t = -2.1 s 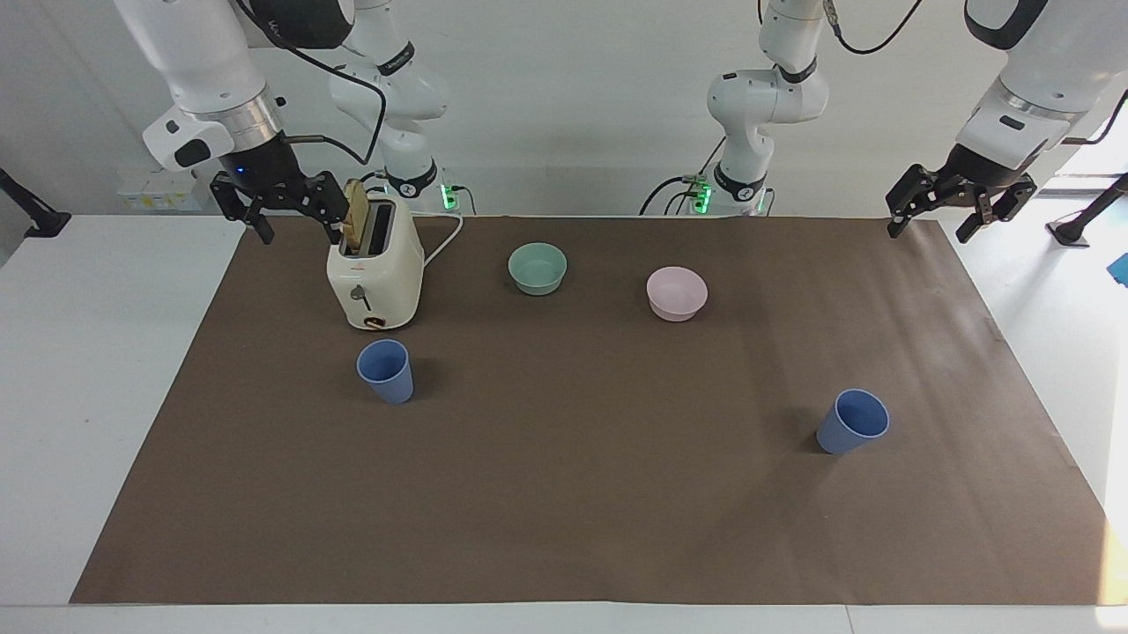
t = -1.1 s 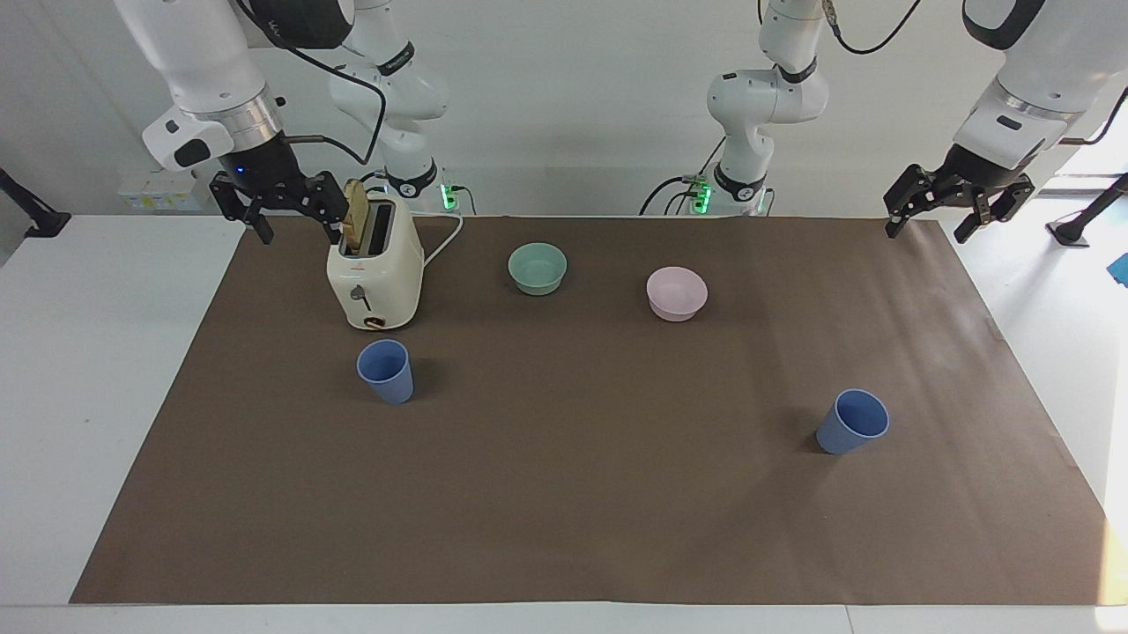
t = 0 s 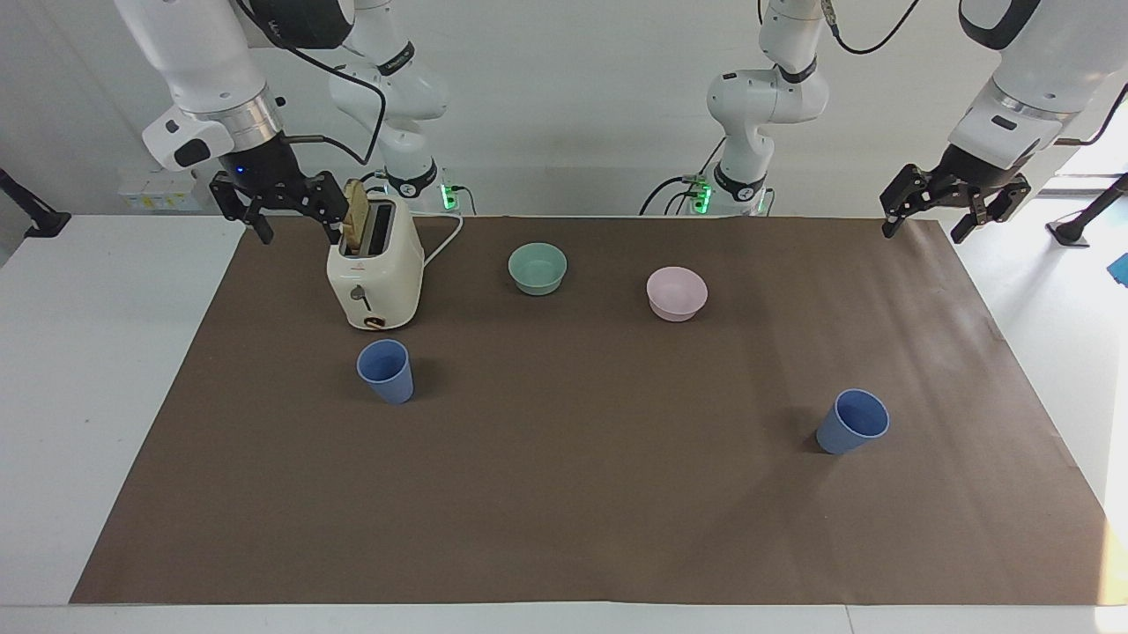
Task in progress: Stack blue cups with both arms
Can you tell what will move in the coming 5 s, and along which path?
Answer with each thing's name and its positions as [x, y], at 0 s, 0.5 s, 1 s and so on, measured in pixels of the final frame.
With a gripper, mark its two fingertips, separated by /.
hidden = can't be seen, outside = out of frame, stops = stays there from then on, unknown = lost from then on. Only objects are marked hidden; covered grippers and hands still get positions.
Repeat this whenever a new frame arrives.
blue cup: [853, 421] [853, 421] [853, 421] [853, 421] [853, 421] [853, 421] [853, 421] [852, 419] [828, 403] [698, 380] [633, 368]
robot's left gripper: [892, 233]/[957, 237] [892, 233]/[957, 237] [894, 234]/[958, 238] [900, 249]/[966, 253] [894, 304]/[957, 306] [882, 369]/[941, 371] [857, 413]/[909, 414] [871, 416]/[885, 416] [859, 400]/[862, 400] [716, 380]/[719, 380] [633, 364]/[638, 364]

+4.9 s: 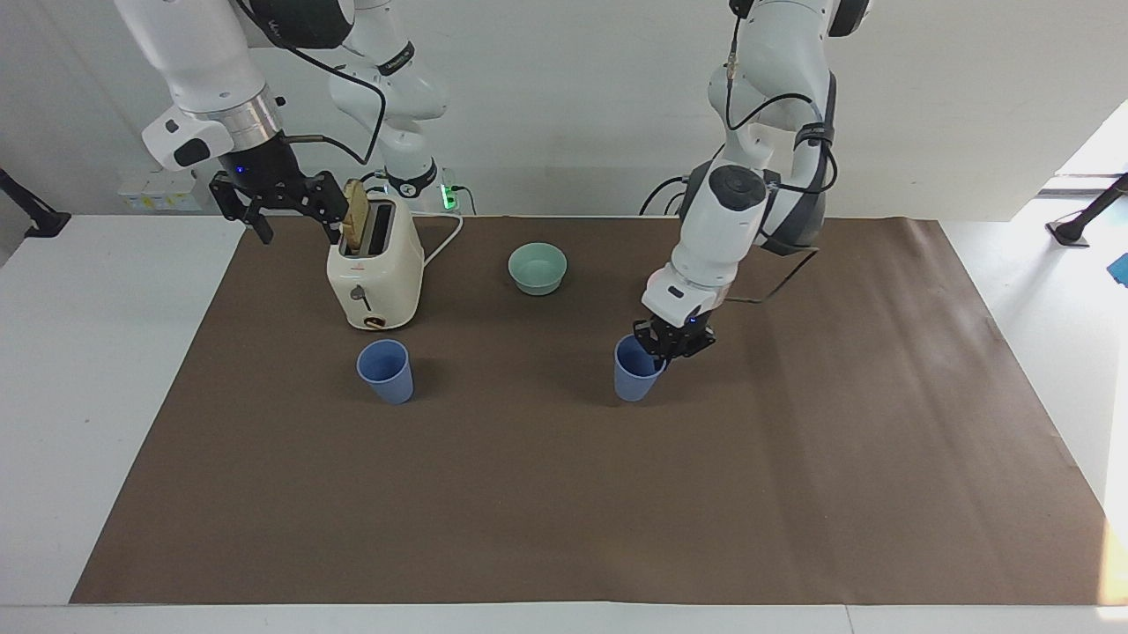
blue cup: [386, 370] [386, 370] [386, 370] [386, 370] [386, 370] [386, 370] [386, 370] [398, 378] [420, 358] [516, 315] [574, 317]
robot's left gripper: [638, 365]/[641, 365] [626, 364]/[659, 366] [704, 345]/[758, 349] [834, 297]/[895, 301] [899, 248]/[962, 250] [894, 239]/[957, 242] [894, 228]/[957, 231] stops
robot's right gripper: [270, 238]/[333, 239] [271, 239]/[333, 240] [282, 275]/[342, 277] [304, 329]/[359, 331] [318, 360]/[370, 361] [328, 371]/[378, 373] [346, 375]/[376, 376] [370, 378]/[373, 378] [395, 353]/[398, 354] [481, 312]/[484, 312] [548, 302]/[551, 303]

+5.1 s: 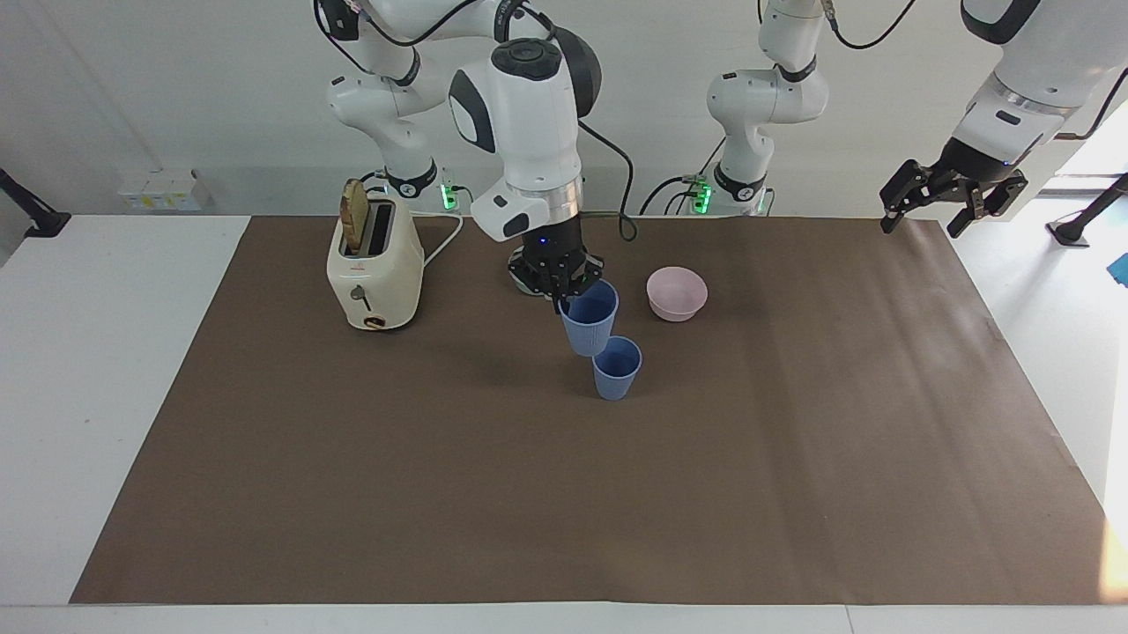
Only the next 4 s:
blue cup: [589, 317] [607, 327] [618, 344] [622, 346] [621, 355] stops
robot's right gripper: [555, 308]/[558, 308] [586, 333]/[589, 333] [588, 338]/[592, 338] [599, 344]/[602, 345] [594, 352]/[599, 353] [564, 351]/[610, 358] [471, 322]/[530, 331] [363, 274]/[428, 280] [308, 267]/[374, 271]

